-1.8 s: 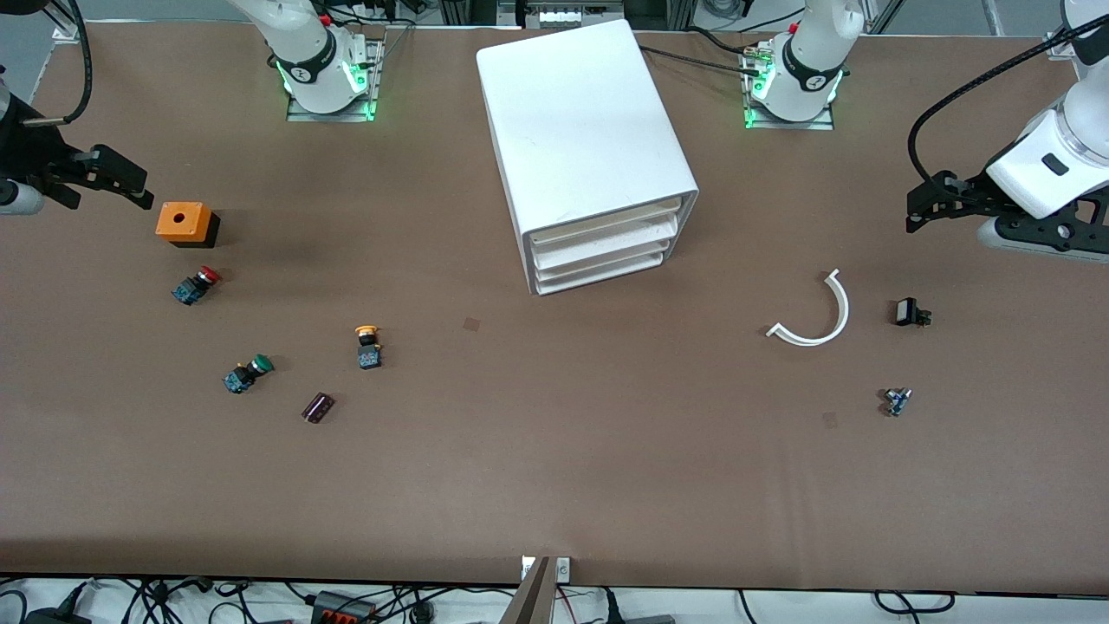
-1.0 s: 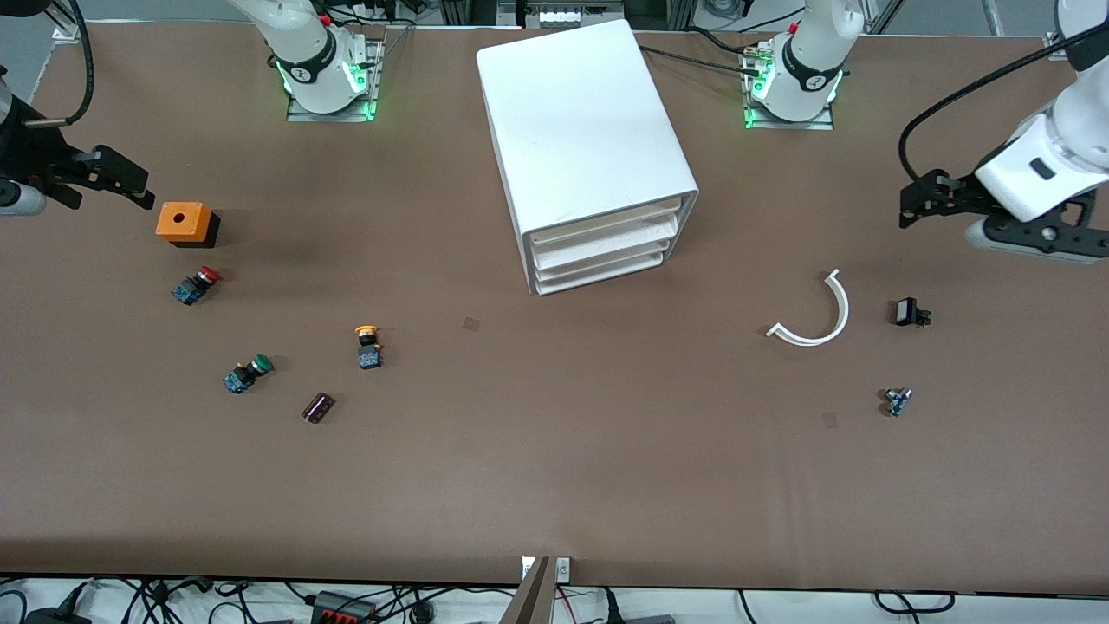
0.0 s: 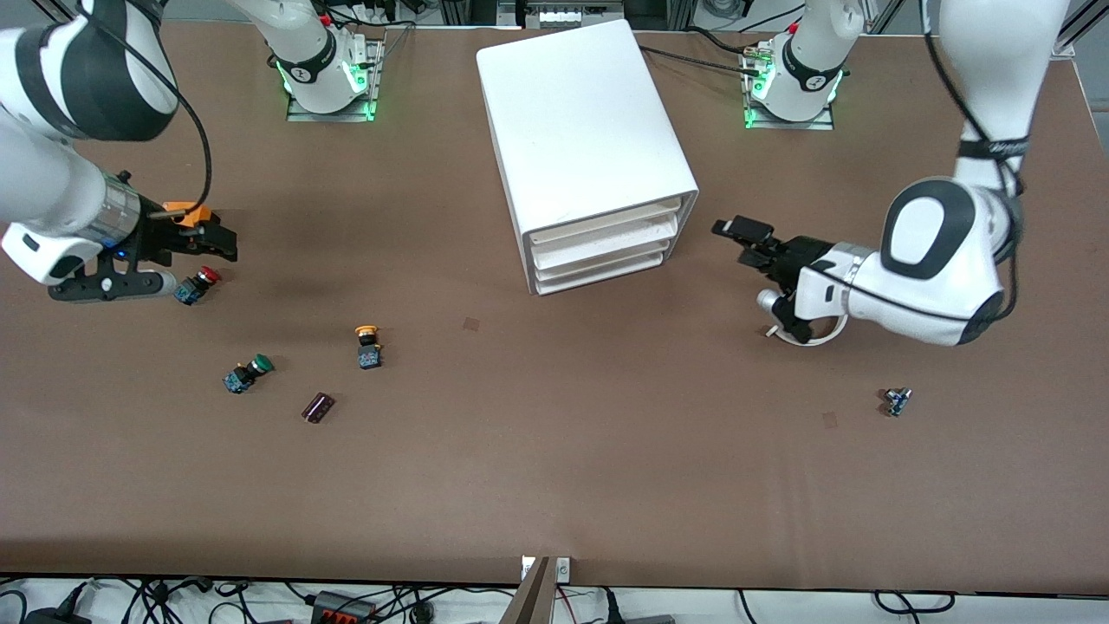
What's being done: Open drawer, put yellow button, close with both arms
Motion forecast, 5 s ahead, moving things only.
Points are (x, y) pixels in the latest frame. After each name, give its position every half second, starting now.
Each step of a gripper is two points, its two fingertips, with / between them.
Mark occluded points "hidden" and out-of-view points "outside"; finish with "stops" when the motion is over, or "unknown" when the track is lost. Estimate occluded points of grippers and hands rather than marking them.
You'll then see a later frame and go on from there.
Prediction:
yellow push button: (367, 347) (367, 347) (367, 347) (367, 347) (367, 347) (365, 348) (357, 354) (349, 360) (428, 323) (521, 280) (581, 271)
white drawer: (589, 144) (589, 144) (589, 144) (590, 146) (603, 188) (612, 220) (614, 226) stops
robot's left gripper: (716, 227)/(740, 255) (665, 229)/(672, 256) (637, 208)/(642, 229) (630, 210)/(631, 215) (650, 248)/(651, 253) (667, 292)/(668, 297) (671, 298)/(672, 304) (691, 298)/(701, 315) (763, 294)/(803, 307) (836, 324)/(891, 337) (838, 345)/(891, 355)
robot's right gripper: (170, 260)/(230, 255) (213, 293)/(270, 287) (263, 317)/(316, 308) (314, 341)/(362, 332) (330, 348)/(376, 339) (344, 346)/(387, 339) (358, 355)/(377, 352) (339, 365)/(362, 361) (375, 331)/(401, 326) (504, 275)/(531, 271) (572, 280)/(598, 276)

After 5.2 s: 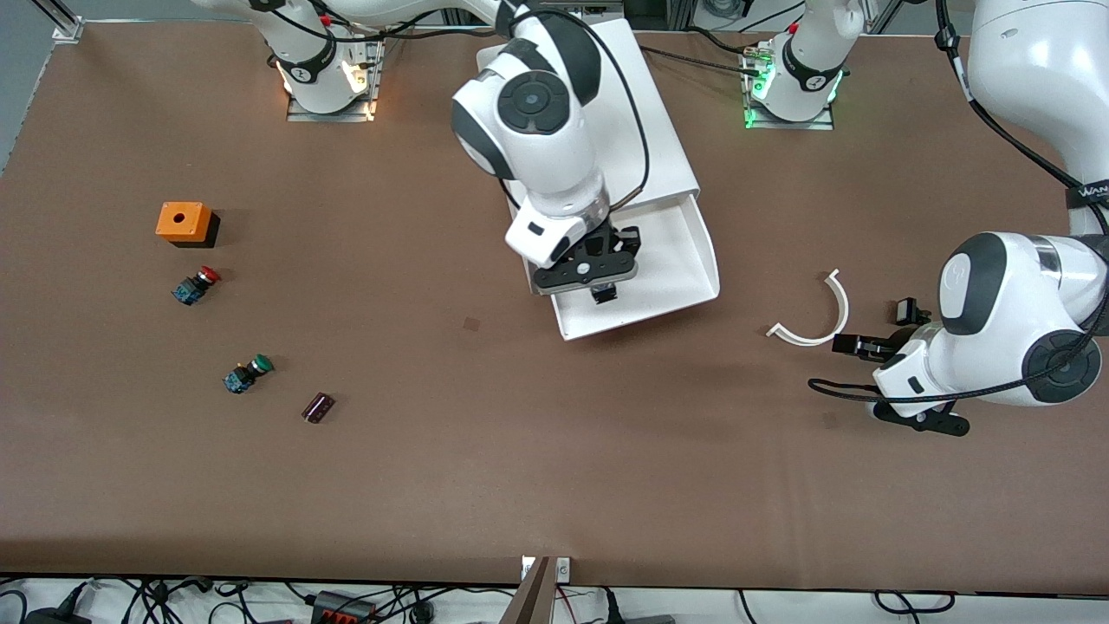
yellow push button: (600, 279) (612, 272) (618, 269) (619, 269) (619, 269) (619, 269) (613, 253) (601, 220) hidden hidden hidden
white drawer: (615, 232) (615, 232) (615, 232) (615, 232) (615, 232) (615, 232) (610, 216) (599, 182) (591, 153) (589, 145) (589, 144)
robot's left gripper: (838, 345)/(891, 356) (837, 345)/(891, 356) (837, 345)/(890, 356) (826, 347)/(881, 355) (756, 364)/(808, 360) (663, 357)/(714, 350) (622, 326)/(673, 318) (595, 279)/(646, 273) (586, 251)/(637, 247) (595, 254)/(646, 249) (731, 313)/(788, 301)
robot's right gripper: (589, 282)/(614, 277) (600, 276)/(624, 272) (602, 271)/(635, 264) (586, 279)/(644, 269) (471, 309)/(534, 308) (307, 327)/(373, 327) (199, 325)/(265, 332) (85, 305)/(152, 314) (14, 267)/(88, 272) (48, 249)/(119, 253) (68, 207)/(137, 210)

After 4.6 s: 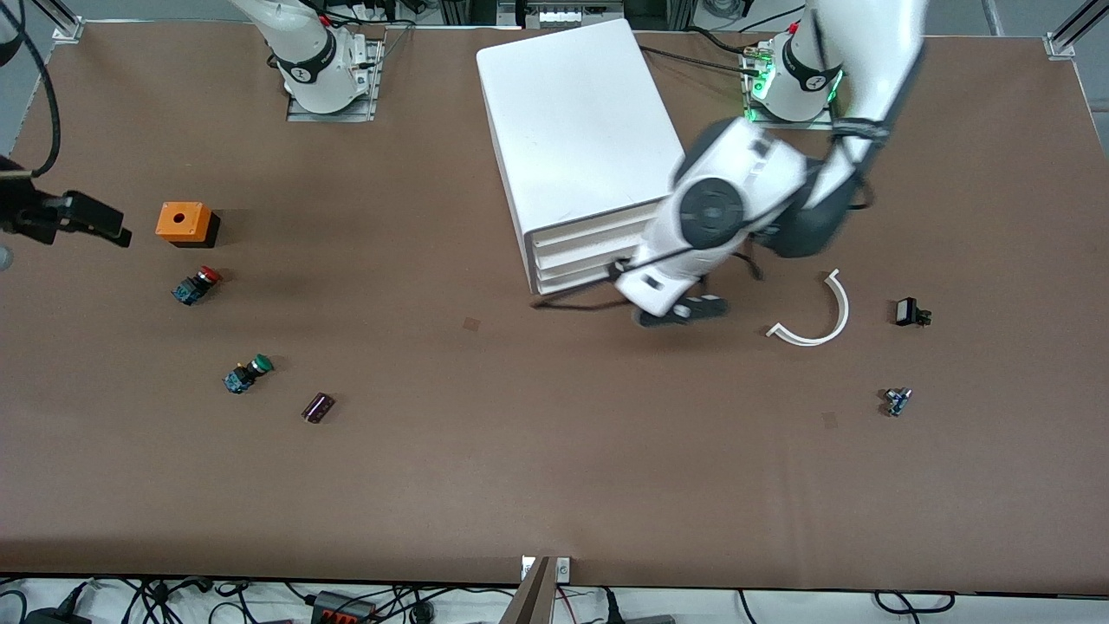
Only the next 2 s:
robot's left gripper: (625, 276)/(678, 269) (770, 315)/(830, 308) (890, 278)/(956, 287) (911, 241)/(978, 249) (910, 233)/(976, 241)
robot's right gripper: (55, 237)/(126, 240) (69, 207)/(138, 210) (70, 210)/(138, 213) (61, 213)/(131, 217) (61, 213)/(132, 216)

